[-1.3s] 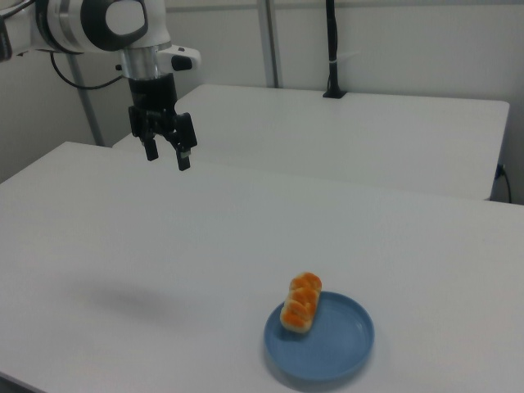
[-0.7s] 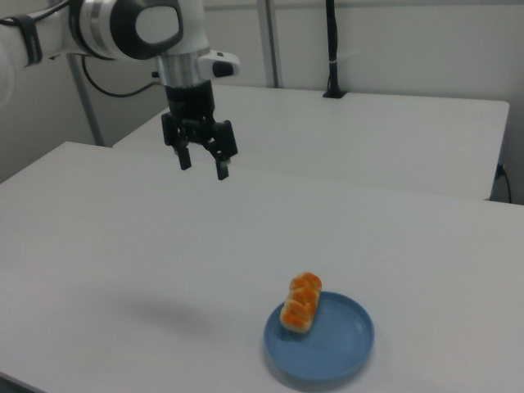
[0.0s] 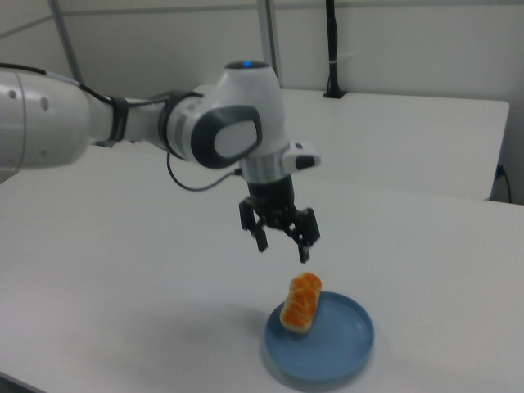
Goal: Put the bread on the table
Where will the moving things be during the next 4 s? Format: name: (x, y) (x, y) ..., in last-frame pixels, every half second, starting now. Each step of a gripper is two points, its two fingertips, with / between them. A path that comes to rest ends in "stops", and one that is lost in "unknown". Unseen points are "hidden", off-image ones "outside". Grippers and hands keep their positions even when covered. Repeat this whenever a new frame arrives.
golden bread roll: (301, 303) (301, 303) (291, 293) (265, 267) (243, 271) (225, 296) (206, 321) stops
gripper: (303, 256)/(264, 247) (316, 295)/(277, 287) (312, 307)/(292, 303) (283, 290)/(280, 290) (204, 255)/(201, 255) (192, 283)/(188, 283) (201, 288)/(177, 287) (216, 227)/(181, 220) (236, 192)/(200, 181)

